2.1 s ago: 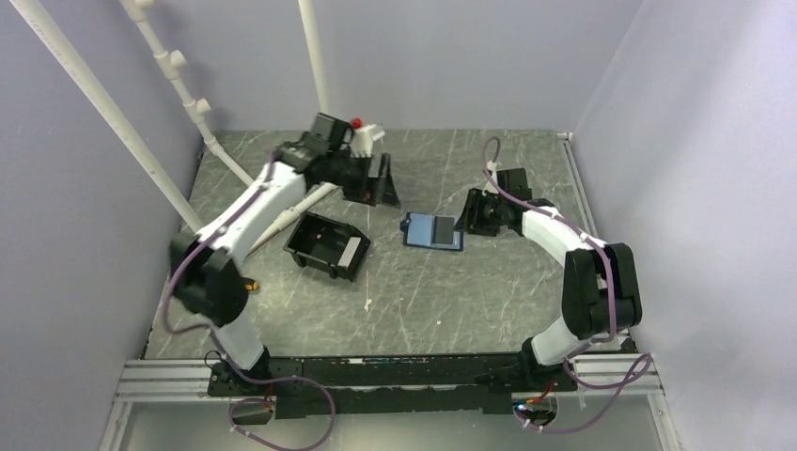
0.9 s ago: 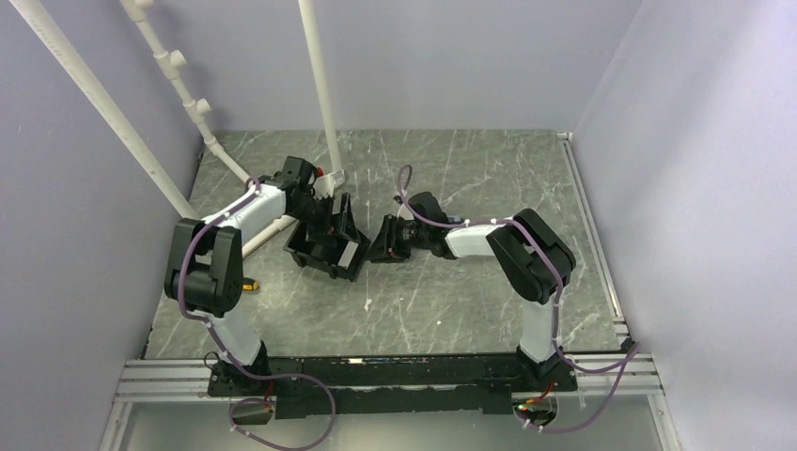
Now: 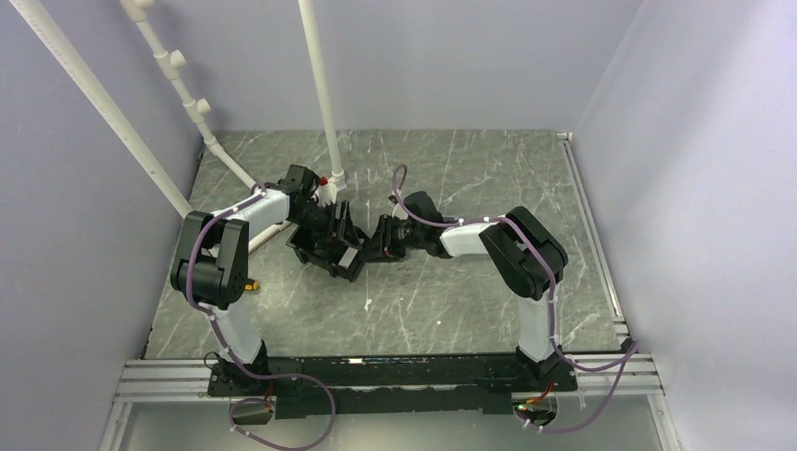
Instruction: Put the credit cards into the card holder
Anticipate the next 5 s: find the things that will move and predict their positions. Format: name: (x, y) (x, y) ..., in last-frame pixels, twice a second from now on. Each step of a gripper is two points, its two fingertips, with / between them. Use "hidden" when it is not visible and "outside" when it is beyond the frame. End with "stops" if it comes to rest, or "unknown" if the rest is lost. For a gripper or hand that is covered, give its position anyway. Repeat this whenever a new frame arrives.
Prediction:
black credit card: hidden hidden hidden hidden (318, 234) (332, 210) (364, 188) (384, 194) (430, 219) (440, 234) (440, 233)
robot's left gripper: (348, 252)/(362, 247) (350, 250)/(357, 248) (351, 247)/(352, 246) (343, 244)/(343, 244) (321, 229)/(321, 229) (329, 197)/(329, 197) (353, 182)/(353, 182) (367, 188)/(367, 188) (402, 220)/(407, 219) (414, 228)/(414, 228) (408, 235)/(408, 235)
robot's right gripper: (360, 257)/(364, 259) (360, 260)/(365, 262) (360, 260)/(364, 262) (359, 260)/(363, 262) (363, 254)/(368, 255) (362, 235)/(374, 234) (377, 202)/(380, 205) (385, 200)/(385, 200) (440, 237)/(440, 237) (447, 245)/(447, 245) (445, 242)/(445, 242)

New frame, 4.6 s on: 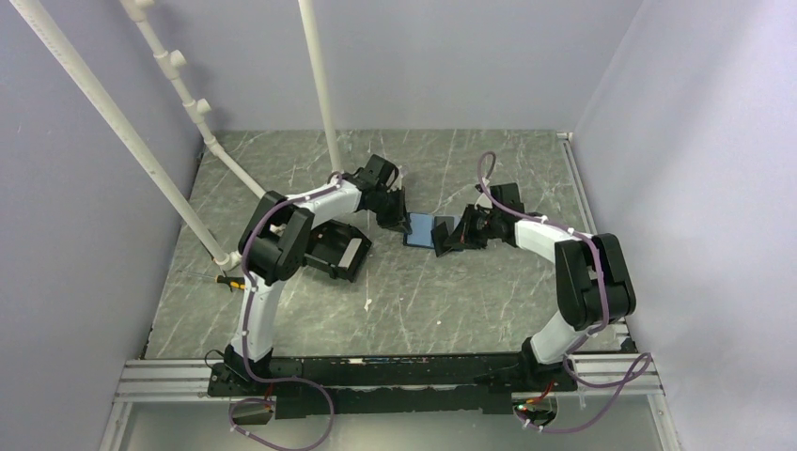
robot's right gripper: (446, 243)/(446, 243) (444, 240)/(444, 240) (440, 232)/(440, 232) (436, 233)/(436, 233) (439, 235)/(447, 237) (436, 227)/(443, 228) (423, 227)/(430, 229) (421, 228)/(428, 229) (442, 218)/(456, 223) (455, 237)/(469, 245) (450, 229)/(459, 238)

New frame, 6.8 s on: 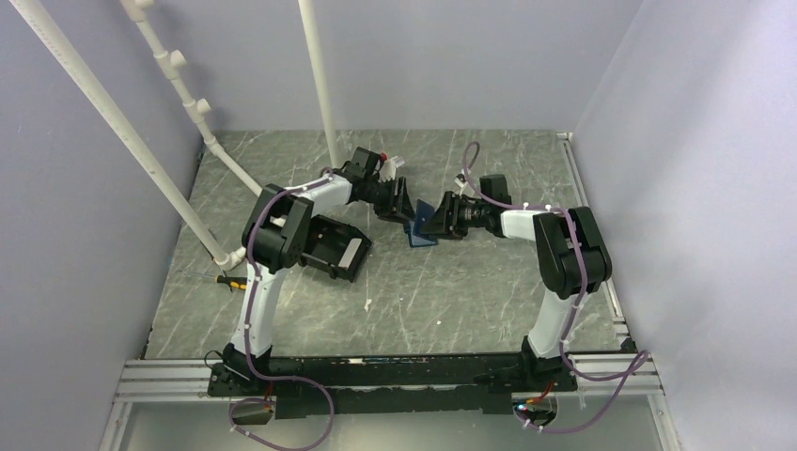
blue card holder: (422, 224) (422, 227) (421, 229) (420, 231) (420, 234) (419, 236) (419, 239) (418, 241) (418, 243) stops
robot's left gripper: (407, 222)/(417, 220) (410, 244)/(417, 241) (414, 258)/(418, 258) (412, 246)/(417, 247) (411, 240)/(417, 239) (409, 238)/(415, 238) (406, 243)/(412, 242) (402, 246)/(410, 245) (395, 241)/(403, 241) (394, 242)/(394, 242) (403, 247)/(403, 247)
robot's right gripper: (421, 230)/(429, 234) (423, 228)/(432, 232) (422, 235)/(431, 239) (419, 241)/(429, 244) (424, 259)/(437, 261) (414, 260)/(426, 261) (403, 264)/(416, 264) (398, 260)/(412, 260) (395, 260)/(409, 260) (390, 264)/(402, 261) (400, 265)/(407, 262)

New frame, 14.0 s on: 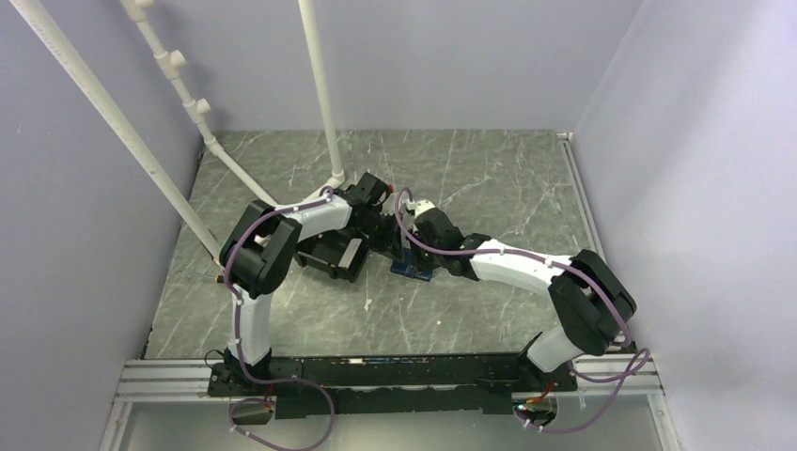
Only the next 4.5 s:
robot's left gripper: (403, 262)/(403, 262) (403, 263)/(403, 263) (404, 263)/(404, 263) (402, 271)/(403, 271) (397, 261)/(404, 261) (403, 277)/(406, 277) (403, 278)/(406, 278) (393, 268)/(395, 268) stops
robot's right gripper: (413, 260)/(413, 260) (412, 258)/(412, 258) (411, 257)/(411, 257) (418, 257)/(418, 257) (422, 256)/(429, 259) (433, 258)/(436, 259) (429, 265)/(439, 268) (418, 258)/(422, 260) (414, 257)/(417, 258) (410, 260)/(411, 260)

